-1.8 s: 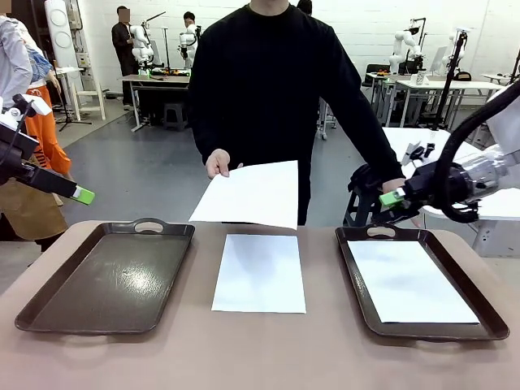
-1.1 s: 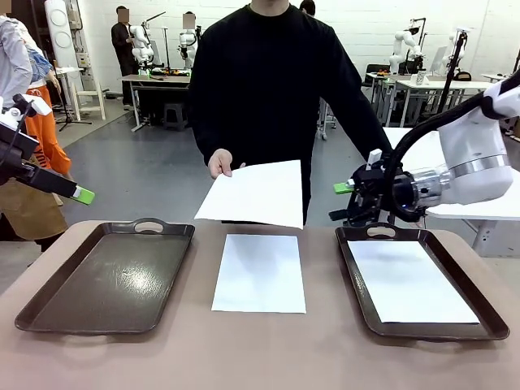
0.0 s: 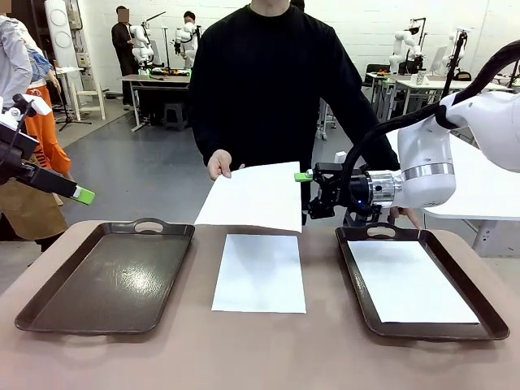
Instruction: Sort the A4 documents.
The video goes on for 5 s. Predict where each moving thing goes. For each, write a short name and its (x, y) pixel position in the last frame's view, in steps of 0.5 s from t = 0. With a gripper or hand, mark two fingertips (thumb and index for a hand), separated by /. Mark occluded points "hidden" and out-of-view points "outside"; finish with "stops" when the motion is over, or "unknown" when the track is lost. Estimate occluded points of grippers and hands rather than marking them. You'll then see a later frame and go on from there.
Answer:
white A4 sheet: (256, 196) (256, 195) (256, 195) (257, 195) (259, 195) (261, 200) (269, 206) (274, 208) (275, 208) (330, 201) (382, 213)
hand on the left: (228, 177)/(244, 166) (228, 176)/(243, 165) (228, 175)/(243, 164) (228, 175)/(243, 164) (229, 175)/(244, 165) (230, 180)/(242, 171) (224, 200)/(228, 199) (212, 214)/(213, 219) (224, 219)/(219, 223) (222, 219)/(217, 223) (220, 219)/(216, 223)
robot's right gripper: (293, 207)/(296, 178) (284, 205)/(287, 176) (277, 204)/(278, 185) (276, 199)/(276, 192) (277, 196)/(277, 195) (278, 195)/(278, 194) (278, 193)/(278, 193) (279, 194)/(279, 193) (279, 194)/(279, 193) (322, 182)/(322, 182) (390, 195)/(390, 195)

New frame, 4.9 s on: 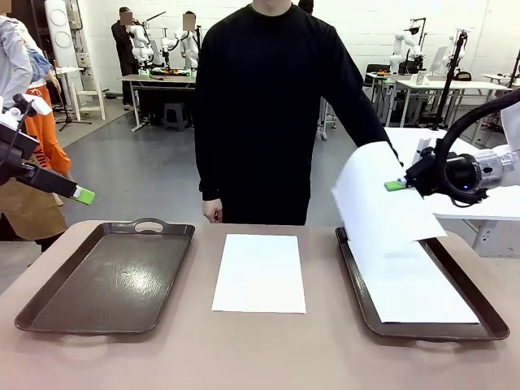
white A4 sheet: (382, 206) (383, 237) (385, 268) (400, 263) (414, 274) (415, 271) (414, 271) (414, 273) (414, 276) (414, 278) (414, 280)
hand on the right: (392, 213)/(418, 224) (395, 211)/(414, 216) (398, 210)/(409, 209) (397, 209)/(422, 213) (400, 210)/(424, 219) (401, 210)/(425, 219) (400, 209)/(424, 219) (399, 209)/(424, 220) (377, 206)/(395, 216) (322, 200)/(324, 206) (317, 214)/(320, 218)
robot's right gripper: (386, 189)/(386, 189) (389, 210)/(389, 209) (391, 250)/(391, 250) (408, 251)/(408, 251) (426, 257)/(426, 257) (424, 262)/(424, 261) (426, 266)/(425, 266) (427, 268)/(424, 265) (431, 266)/(421, 256) (449, 268)/(430, 256) (464, 261)/(444, 248)

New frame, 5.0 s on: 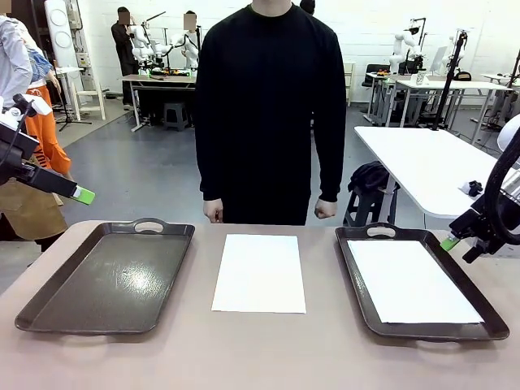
white A4 sheet: (260, 273) (260, 273) (260, 273) (260, 273) (260, 273) (260, 273) (260, 273) (260, 273) (260, 273) (258, 272) (249, 252)
hand on the left: (221, 218)/(216, 223) (222, 218)/(217, 223) (223, 218)/(219, 223) (223, 218)/(219, 223) (223, 218)/(219, 223) (223, 219)/(219, 223) (223, 219)/(219, 223) (218, 210)/(214, 215) (212, 199)/(208, 205) (238, 238)/(220, 243) (229, 221)/(228, 215)
hand on the right: (317, 214)/(320, 218) (312, 214)/(315, 218) (309, 214)/(311, 219) (309, 214)/(311, 219) (309, 215)/(311, 219) (309, 216)/(312, 220) (309, 217)/(313, 221) (307, 212)/(311, 218) (303, 206)/(309, 214) (289, 196)/(295, 202) (287, 194)/(288, 209)
robot's right gripper: (464, 261)/(444, 248) (464, 261)/(444, 249) (464, 261)/(444, 249) (464, 261)/(444, 249) (475, 194)/(463, 200) (431, 171)/(438, 182) (418, 188)/(428, 194) stops

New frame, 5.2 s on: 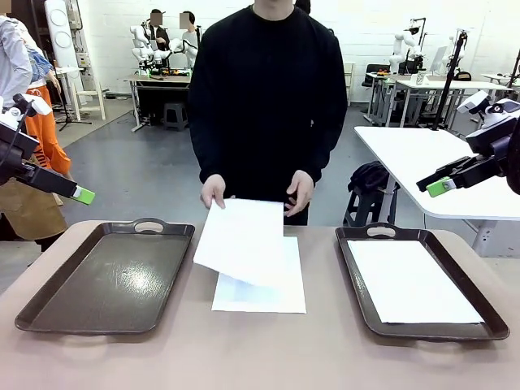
white A4 sheet: (244, 239) (250, 219) (255, 200) (261, 194) (261, 196) (255, 200) (257, 195) (260, 190) stops
hand on the left: (223, 207)/(233, 197) (228, 195)/(239, 187) (232, 182)/(245, 176) (237, 179)/(251, 171) (232, 181)/(247, 172) (224, 183)/(240, 174) (227, 178)/(243, 170) (233, 173)/(248, 165) stops
hand on the right: (288, 193)/(285, 214) (289, 188)/(287, 198) (291, 183)/(289, 181) (293, 182)/(291, 175) (303, 196)/(313, 197) (374, 217)/(399, 226) (393, 219)/(421, 230) (395, 218)/(423, 229) (396, 220)/(423, 232) stops
robot's right gripper: (420, 188)/(429, 192) (420, 188)/(429, 192) (420, 188)/(429, 192) (420, 188)/(429, 192) (420, 188)/(429, 192) (420, 188)/(429, 192) (420, 188)/(429, 192) (420, 188)/(429, 192) (404, 202)/(415, 202) (355, 208)/(361, 191) (314, 216)/(312, 188)

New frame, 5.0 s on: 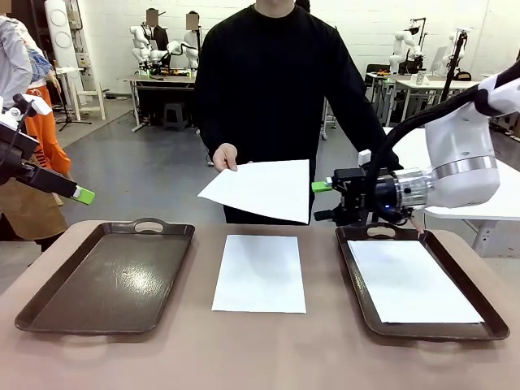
white A4 sheet: (263, 188) (265, 187) (265, 186) (266, 185) (267, 184) (265, 191) (276, 201) (283, 203) (290, 205) (327, 212) (363, 220)
hand on the left: (236, 171)/(251, 163) (236, 170)/(252, 162) (237, 169)/(252, 161) (238, 168)/(253, 161) (238, 168)/(253, 160) (234, 170)/(248, 164) (224, 198)/(231, 196) (224, 214)/(222, 218) (233, 220)/(227, 223) stops
robot's right gripper: (314, 216)/(312, 188) (296, 201)/(296, 171) (289, 201)/(290, 175) (288, 193)/(289, 181) (289, 188)/(289, 187) (289, 187)/(289, 187) (288, 187)/(288, 186) (289, 187)/(289, 187) (289, 187)/(289, 187) (291, 185)/(291, 184) (371, 184)/(371, 184)

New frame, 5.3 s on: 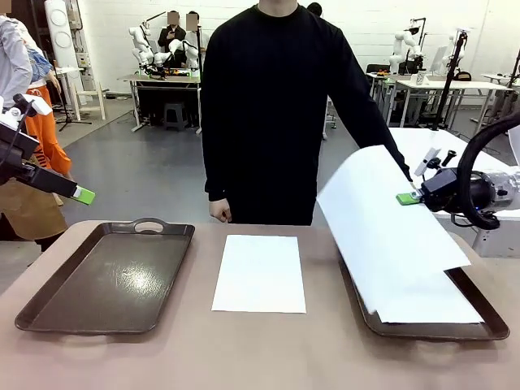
white A4 sheet: (385, 224) (391, 246) (396, 268) (401, 281) (405, 280) (409, 280) (417, 278) (422, 278) (418, 281) (414, 284) (412, 286)
hand on the right: (401, 219)/(428, 230) (401, 218)/(428, 228) (402, 217)/(428, 227) (402, 216)/(428, 226) (402, 216)/(428, 226) (402, 216)/(429, 227) (358, 208)/(371, 216) (321, 202)/(323, 208) (317, 208)/(319, 214) (314, 214)/(315, 220) (314, 214)/(315, 220)
robot's right gripper: (400, 204)/(400, 203) (391, 228)/(392, 227) (396, 260)/(395, 260) (414, 253)/(414, 253) (419, 260)/(419, 260) (421, 263)/(419, 261) (432, 265)/(423, 258) (461, 265)/(441, 259) (462, 254)/(440, 255) (473, 255)/(450, 260) (479, 255)/(454, 261)

